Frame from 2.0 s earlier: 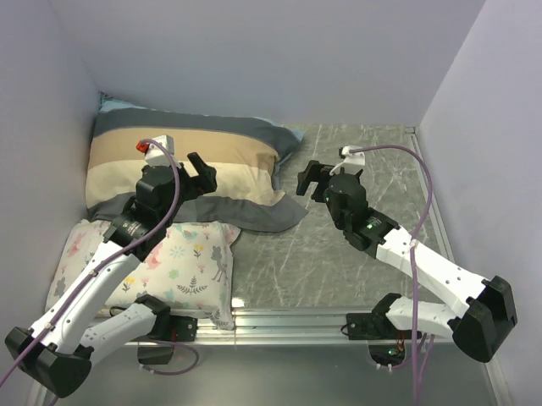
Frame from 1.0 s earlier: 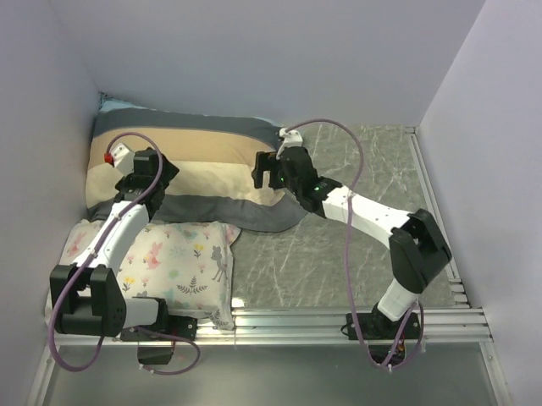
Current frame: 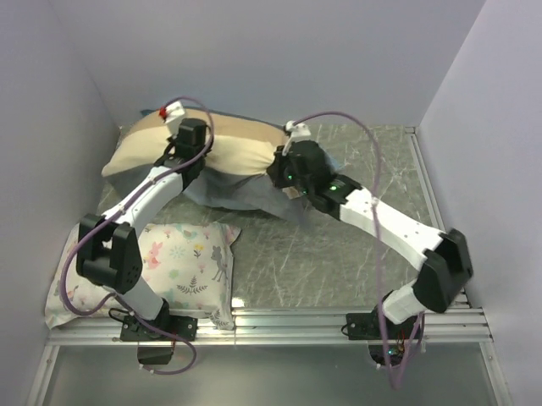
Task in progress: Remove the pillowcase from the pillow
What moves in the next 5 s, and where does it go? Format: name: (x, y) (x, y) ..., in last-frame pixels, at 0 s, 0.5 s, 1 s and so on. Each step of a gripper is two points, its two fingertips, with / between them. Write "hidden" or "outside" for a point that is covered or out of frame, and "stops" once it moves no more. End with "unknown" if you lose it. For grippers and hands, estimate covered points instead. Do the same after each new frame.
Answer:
blue and tan striped pillowcase: (220, 162) (248, 157) (263, 154) (263, 154) (263, 154) (264, 153) (268, 154) stops
robot's left gripper: (194, 145)/(194, 145) (197, 132)/(225, 125) (185, 176)/(213, 166) (215, 189)/(239, 181) (227, 174)/(227, 174) (192, 151)/(218, 140) (192, 187)/(213, 172) (202, 168)/(202, 168) (180, 161)/(201, 148) (193, 179)/(208, 171) (206, 171)/(206, 171)
robot's right gripper: (268, 170)/(268, 170) (284, 146)/(284, 146) (288, 135)/(288, 135) (290, 136)/(290, 136) (292, 135)/(292, 135) (294, 135)/(294, 135) (299, 136)/(299, 136) stops

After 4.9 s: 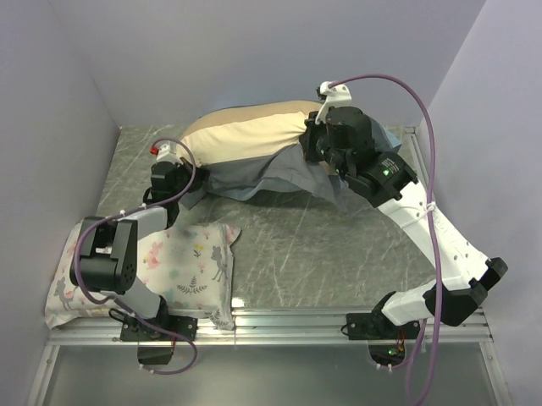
blue and tan striped pillowcase: (276, 153) (252, 159) (246, 159) (242, 159) (241, 158) (245, 152) stops
robot's left gripper: (208, 171)/(208, 171) (181, 129)/(181, 129) (228, 120)/(228, 120) (216, 90)/(240, 86) (259, 155)/(284, 158) (265, 175)/(289, 180) (274, 176)/(298, 180) (287, 174)/(290, 175) (236, 154)/(236, 154) (229, 161)/(229, 161) (239, 165)/(239, 165)
robot's right gripper: (303, 136)/(303, 136) (307, 136)/(307, 136) (303, 164)/(303, 164) (315, 141)/(325, 147) (329, 124)/(353, 137) (321, 144)/(345, 153) (312, 176)/(330, 182) (331, 186)/(331, 186) (345, 190)/(345, 190) (341, 192)/(341, 192) (291, 150)/(305, 152)

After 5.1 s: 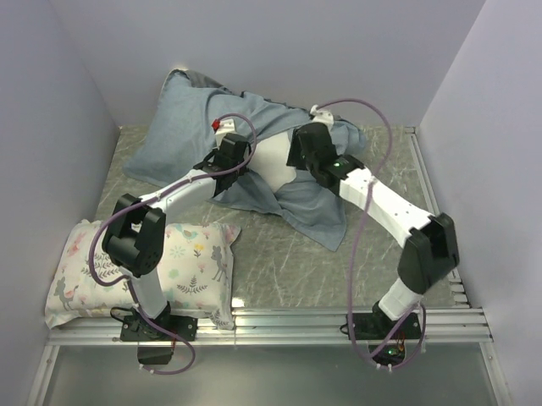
blue and tan striped pillowcase: (246, 152) (246, 150) (246, 151) (246, 153) (246, 154) (246, 155) (246, 155) (242, 160) (238, 165) (233, 171) (232, 172)
white pillow: (247, 149) (249, 148) (249, 149) (249, 150) (249, 151) (249, 152) (248, 152) (245, 156) (241, 161) (237, 166) (237, 167)
robot's left gripper: (239, 165)/(239, 165) (232, 163)/(232, 163) (236, 164)/(238, 163) (242, 155)/(267, 155) (282, 160)/(309, 162) (289, 176)/(315, 176) (303, 164)/(303, 164) (288, 150)/(288, 150) (273, 158)/(273, 158) (282, 180)/(282, 180) (283, 181)/(283, 181)
robot's right gripper: (290, 155)/(304, 157) (343, 184)/(343, 184) (321, 200)/(321, 200) (320, 200)/(320, 200) (320, 201)/(320, 201) (319, 203)/(319, 203) (319, 198)/(319, 198) (314, 198)/(314, 198) (323, 190)/(323, 190) (322, 174)/(333, 178) (307, 166)/(325, 168)

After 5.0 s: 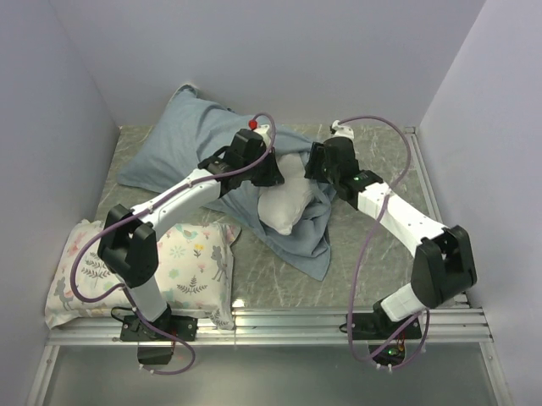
blue and tan striped pillowcase: (232, 173) (236, 176) (232, 178) (248, 176) (256, 172) (254, 167) (252, 163) (253, 166) (255, 169) stops
white pillow: (237, 167) (246, 171) (254, 168) (274, 157) (284, 150) (281, 150) (279, 150) (282, 158) (284, 165) (285, 167) (301, 156)
robot's left gripper: (284, 181)/(284, 181) (275, 182)/(275, 182) (270, 165)/(270, 165) (290, 132)/(290, 132) (304, 116)/(304, 116) (296, 127)/(296, 127) (319, 128)/(319, 128) (314, 142)/(334, 138) (295, 134)/(318, 135) (299, 151)/(299, 151) (238, 123)/(238, 123)
robot's right gripper: (307, 167)/(324, 170) (347, 159)/(347, 159) (324, 150)/(325, 151) (320, 147)/(330, 155) (357, 145)/(371, 158) (365, 144)/(379, 158) (372, 137)/(387, 150) (342, 151)/(361, 162) (330, 170)/(352, 178) (337, 176)/(337, 176) (357, 150)/(357, 150)

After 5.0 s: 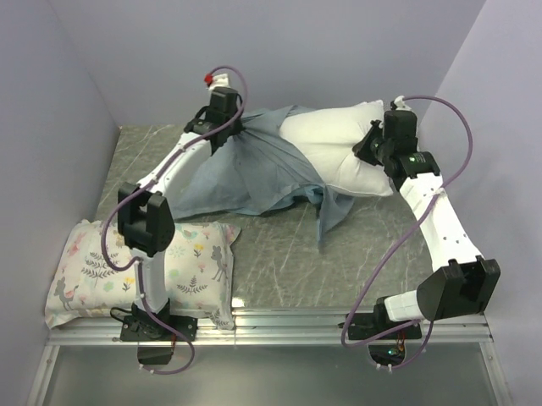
blue and tan striped pillowcase: (257, 171) (261, 173) (263, 172) (263, 171) (250, 171) (245, 169) (241, 169) (237, 175) (238, 178) (238, 182) (243, 178)
white pillow: (302, 156) (306, 162) (308, 162) (308, 160) (302, 160) (300, 162) (295, 170) (289, 182) (290, 183) (292, 184) (294, 178)
robot's left gripper: (235, 124)/(235, 124) (218, 134)/(244, 128) (204, 158)/(232, 155) (218, 176)/(222, 176) (158, 162)/(158, 162) (155, 152)/(156, 151) (136, 144)/(160, 129) (187, 120)/(215, 114) (222, 128)/(247, 127) (236, 132)/(238, 132) (202, 130)/(202, 130)
robot's right gripper: (357, 149)/(357, 149) (364, 155)/(364, 155) (365, 151)/(365, 151) (364, 149)/(364, 149) (360, 141)/(360, 141) (362, 148)/(362, 148) (358, 135)/(377, 145) (311, 161)/(331, 166) (310, 166)/(310, 166) (320, 141)/(320, 141) (331, 138)/(331, 138)

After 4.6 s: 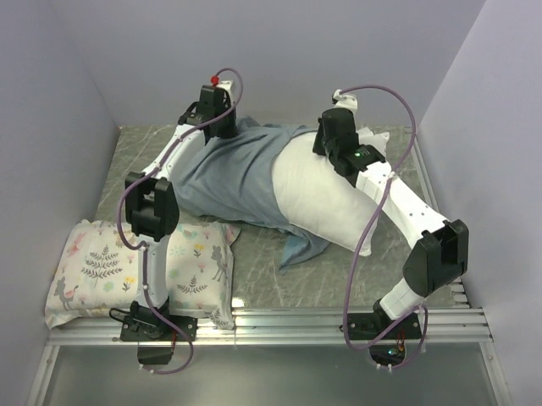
blue and tan striped pillowcase: (240, 180) (243, 177) (249, 175) (270, 172) (274, 174) (275, 168) (259, 166) (232, 170) (233, 166) (237, 160) (239, 158)
white pillow: (293, 182) (295, 177) (299, 174) (316, 175) (318, 177) (319, 170) (317, 165) (311, 167) (303, 156) (306, 151) (307, 148)
robot's left gripper: (236, 132)/(236, 132) (190, 130)/(190, 130) (179, 123)/(181, 122) (198, 116)/(223, 110) (243, 188)/(269, 190) (257, 187)/(257, 187) (194, 152)/(194, 152) (187, 124)/(187, 124) (218, 112)/(220, 112) (229, 116)/(232, 116) (230, 115)/(234, 115)
robot's right gripper: (321, 139)/(321, 139) (336, 137)/(336, 137) (352, 139)/(352, 139) (355, 125)/(375, 134) (346, 187)/(368, 194) (347, 184)/(347, 184) (353, 155)/(353, 155) (352, 148)/(352, 148) (323, 132)/(323, 132) (326, 105)/(343, 112) (314, 125)/(337, 129)

